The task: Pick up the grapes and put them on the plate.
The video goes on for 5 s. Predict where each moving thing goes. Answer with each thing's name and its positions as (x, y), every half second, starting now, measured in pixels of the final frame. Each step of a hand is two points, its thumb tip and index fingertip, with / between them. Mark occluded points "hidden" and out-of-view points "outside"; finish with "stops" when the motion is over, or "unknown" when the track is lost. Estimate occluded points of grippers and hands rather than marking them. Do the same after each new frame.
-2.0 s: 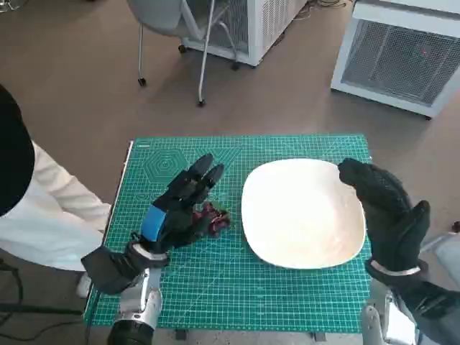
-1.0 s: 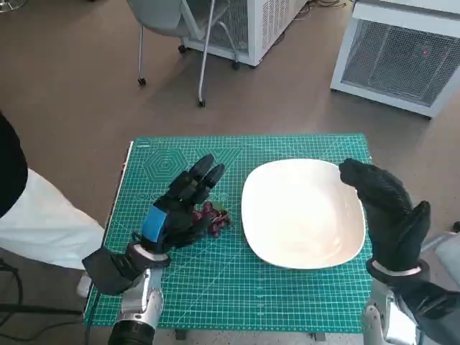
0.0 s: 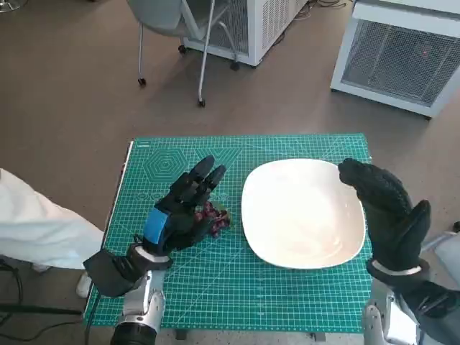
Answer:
bunch of red grapes: (193, 221) (193, 221) (193, 221) (193, 221) (193, 221) (190, 221) (189, 219) (187, 216) (185, 214) stops
left robot hand: (213, 221)/(224, 167) (221, 223)/(215, 161) (218, 236)/(224, 178) (221, 244)/(230, 185) (213, 241)/(226, 190) (203, 236)/(218, 192) (201, 231)/(217, 195) (201, 227)/(217, 198) (201, 223)/(218, 201) stops
right robot hand: (425, 202)/(341, 165) (428, 203)/(341, 165) (428, 203)/(342, 165) (430, 206)/(344, 167) (430, 204)/(344, 167) (433, 203)/(344, 166) (436, 204)/(346, 168) (436, 204)/(346, 168) (437, 203)/(348, 167) stops

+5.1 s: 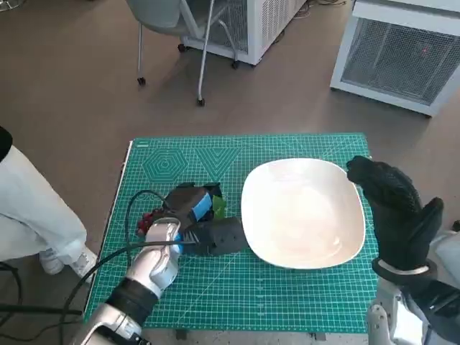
bunch of red grapes: (183, 214) (186, 207) (189, 200) (190, 195) (190, 191) (204, 189) (244, 180) (276, 169) (287, 170) (297, 171) (296, 185)
left robot hand: (199, 221)/(216, 202) (201, 211)/(218, 192) (202, 201)/(220, 182) (202, 195)/(222, 174) (201, 191)/(223, 169) (217, 188)/(240, 167) (259, 178)/(282, 157) (291, 168)/(315, 148) (302, 170)/(325, 150) (313, 172)/(336, 153) (305, 185)/(336, 139)
right robot hand: (438, 199)/(349, 164) (437, 199)/(348, 164) (437, 198)/(347, 163) (436, 199)/(347, 163) (436, 199)/(347, 163) (438, 198)/(347, 163) (441, 200)/(351, 164) (447, 204)/(356, 166) (451, 207)/(361, 167) (456, 210)/(366, 168) (454, 208)/(365, 167)

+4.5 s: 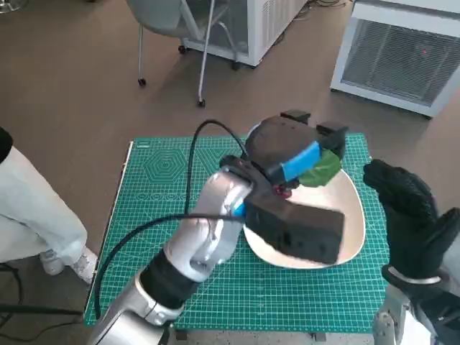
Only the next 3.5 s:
bunch of red grapes: (297, 171) (296, 185) (296, 193) (297, 193) stops
left robot hand: (313, 172)/(336, 153) (305, 185)/(336, 139) (293, 190)/(323, 129) (275, 184)/(292, 126) (257, 178)/(261, 123) (237, 180)/(237, 126) (214, 194)/(221, 140) (195, 206)/(209, 152)
right robot hand: (456, 210)/(366, 168) (454, 208)/(365, 167) (453, 206)/(363, 166) (451, 204)/(361, 165) (448, 202)/(358, 164) (445, 200)/(355, 163) (439, 198)/(350, 163) (435, 197)/(346, 162)

